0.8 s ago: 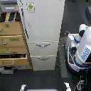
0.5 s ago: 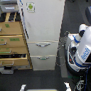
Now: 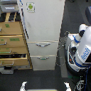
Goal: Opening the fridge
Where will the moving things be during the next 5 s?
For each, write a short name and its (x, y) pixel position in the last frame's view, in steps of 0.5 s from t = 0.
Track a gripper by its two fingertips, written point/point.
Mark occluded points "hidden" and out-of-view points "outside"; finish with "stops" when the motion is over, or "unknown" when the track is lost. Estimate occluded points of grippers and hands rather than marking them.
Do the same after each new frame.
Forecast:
robot's right gripper: (28, 84)/outside (29, 77)/(34, 83) (30, 61)/(35, 66) (30, 52)/(36, 56) (30, 48)/(36, 51) (31, 43)/(37, 45) (25, 35)/(32, 35) (21, 32)/(28, 31) (21, 28)/(27, 26) (22, 25)/(27, 24) (23, 25)/(26, 24)

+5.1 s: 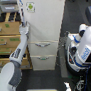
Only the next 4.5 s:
white fridge door: (42, 19) (42, 20) (41, 21) (40, 25) (45, 30) (51, 34) (60, 34) (69, 34) (77, 32) (80, 28)
robot's right gripper: (23, 25)/(26, 24) (24, 25)/(25, 25) (24, 28)/(25, 28) (23, 41)/(24, 41) (16, 57)/(16, 57) (19, 55)/(21, 57) (33, 49)/(37, 52) (57, 43)/(62, 50) (86, 45)/outside (82, 57)/(88, 70)

